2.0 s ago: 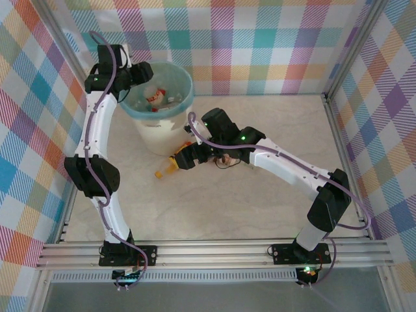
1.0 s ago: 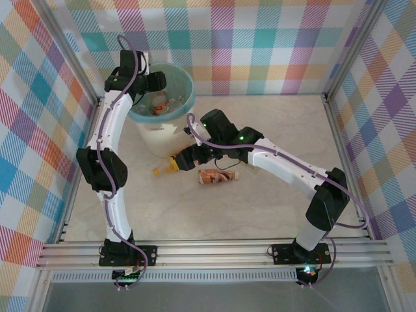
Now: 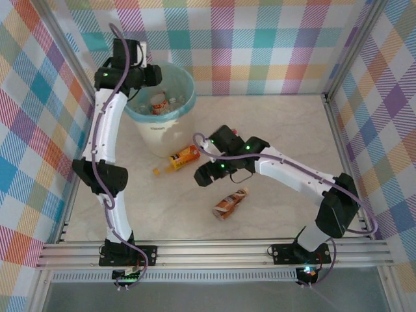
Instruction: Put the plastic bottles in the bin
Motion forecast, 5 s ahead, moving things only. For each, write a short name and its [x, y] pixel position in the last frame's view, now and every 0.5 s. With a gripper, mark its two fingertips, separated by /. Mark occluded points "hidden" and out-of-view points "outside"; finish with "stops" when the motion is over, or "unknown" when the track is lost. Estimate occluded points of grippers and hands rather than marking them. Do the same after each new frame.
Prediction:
brown coffee bottle: [230, 204] [239, 214] [240, 213] [240, 212] [227, 174] [215, 147] [210, 143] [202, 126] [194, 109] [182, 87] [153, 67]
robot's left gripper: [147, 75]/[157, 74] [140, 91]/[153, 89] [140, 74]/[155, 71] [145, 74]/[160, 71] [192, 107]/[205, 105] [208, 123]/[215, 122] [212, 124]/[215, 124] [212, 120]/[215, 120] [201, 101]/[206, 101] [164, 60]/[170, 58] [128, 40]/[135, 37]
robot's right gripper: [198, 180]/[213, 171] [228, 218]/[248, 212] [227, 220]/[249, 217] [230, 219]/[245, 217] [220, 195]/[232, 189] [208, 168]/[219, 159] [202, 162]/[212, 153] [200, 160]/[213, 149] [202, 155]/[222, 140] [208, 149]/[229, 133] [204, 149]/[225, 133]

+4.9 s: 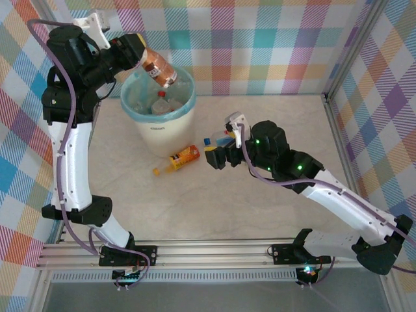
brown coffee bottle: [157, 66] [140, 68] [140, 76] [139, 84] [143, 91] [158, 93] [159, 98] [161, 102] hidden hidden hidden
robot's left gripper: [133, 41]/[140, 38] [118, 45]/[125, 41] [124, 62]/[131, 60] [129, 67]/[136, 65] [131, 70]/[138, 68] [142, 79]/[158, 76] [147, 79]/[161, 76] [165, 76]/[183, 78] [190, 100]/[206, 105] [189, 100]/[205, 105] [187, 98]/[204, 103]
robot's right gripper: [206, 149]/[227, 133] [197, 150]/[217, 135] [195, 152]/[215, 137] [195, 153]/[215, 138] [194, 154]/[213, 139] [193, 153]/[212, 138] [205, 142]/[227, 130] [234, 157]/[255, 150] [239, 169]/[256, 160] [239, 170]/[252, 164] [239, 171]/[250, 167]

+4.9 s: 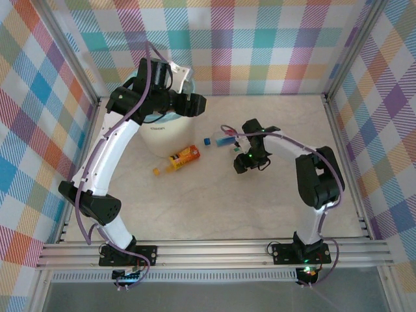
clear bottle with green and white label: [244, 156] [243, 154] [239, 151] [235, 146] [232, 134] [232, 128] [229, 122] [200, 99] [157, 83] [150, 93] [151, 98]
robot's left gripper: [188, 98]/[204, 103] [187, 97]/[204, 102] [189, 98]/[205, 102] [192, 96]/[208, 99] [208, 102]/[222, 102] [225, 111]/[234, 109] [227, 107]/[233, 106] [181, 70]/[189, 68] [127, 50]/[136, 47] [136, 71]/[145, 70] [136, 75]/[152, 74]
robot's right gripper: [239, 171]/[250, 166] [239, 169]/[249, 166] [234, 166]/[244, 163] [230, 158]/[239, 155] [226, 148]/[233, 144] [224, 142]/[231, 137] [223, 142]/[234, 136] [228, 139]/[242, 130] [228, 140]/[243, 132] stops

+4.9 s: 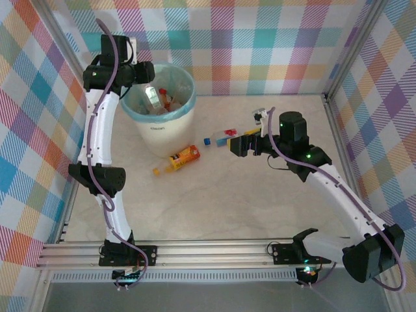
clear bottle with green and white label: [152, 98] [147, 100] [144, 100] [143, 100] stops
clear bottle with blue cap: [222, 138] [222, 138] [222, 138] [222, 138] [222, 138] [222, 138] [222, 138] [222, 140] [219, 142] [217, 145] [219, 147]
robot's left gripper: [136, 72]/[149, 71] [136, 78]/[155, 76] [136, 77]/[155, 75] [154, 77]/[175, 80] [188, 105]/[205, 115] [211, 120]/[225, 134] [212, 122]/[226, 135] [210, 121]/[225, 134] [206, 118]/[221, 131] [205, 119]/[220, 132] [203, 118]/[219, 131]
robot's right gripper: [228, 141]/[244, 135] [228, 141]/[243, 135] [227, 141]/[244, 136] [226, 133]/[244, 130] [225, 127]/[243, 124] [228, 121]/[245, 119] [221, 122]/[236, 120] [220, 136]/[233, 136] [215, 149]/[230, 148] [211, 148]/[227, 149] [213, 150]/[228, 151]

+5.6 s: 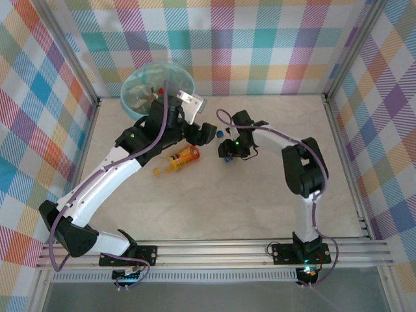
clear bottle with blue cap: [225, 148] [227, 136] [224, 131] [219, 134] [214, 130] [206, 119] [179, 90] [155, 68] [152, 79] [153, 93] [156, 94]
robot's left gripper: [196, 116]/[214, 127] [192, 119]/[210, 118] [206, 117]/[219, 114] [212, 116]/[219, 114] [212, 114]/[216, 113] [196, 98]/[200, 97] [163, 64]/[168, 62] [126, 41]/[132, 39] [137, 58]/[143, 57] [144, 70]/[150, 70] [146, 71]/[152, 70]
robot's right gripper: [221, 156]/[231, 156] [224, 148]/[234, 147] [221, 145]/[229, 141] [216, 150]/[223, 145] [214, 149]/[222, 144] [211, 138]/[225, 129] [214, 134]/[229, 125] [215, 136]/[230, 128] [215, 138]/[230, 130] [213, 139]/[229, 133] [211, 136]/[226, 130]

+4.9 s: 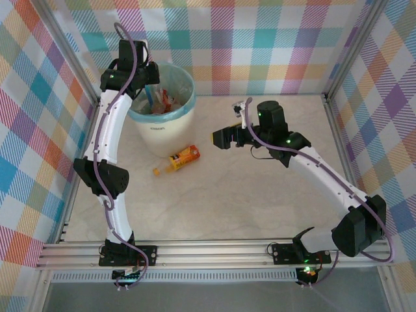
clear bottle with blue cap: [156, 96] [157, 87] [164, 86] [172, 84] stops
robot's left gripper: [146, 71]/[152, 71] [147, 63]/[153, 62] [146, 65]/[162, 63] [145, 70]/[161, 68] [137, 108]/[156, 104] [135, 125]/[153, 122] [134, 124]/[152, 122] [132, 124]/[151, 121] [127, 125]/[147, 122] stops
robot's right gripper: [211, 136]/[227, 130] [211, 136]/[226, 130] [211, 138]/[226, 131] [198, 154]/[212, 141] [191, 174]/[195, 152] [188, 173]/[189, 152] [188, 182]/[186, 161] [191, 189]/[189, 168] [189, 189]/[186, 167] [187, 190]/[184, 170] [191, 195]/[188, 174]

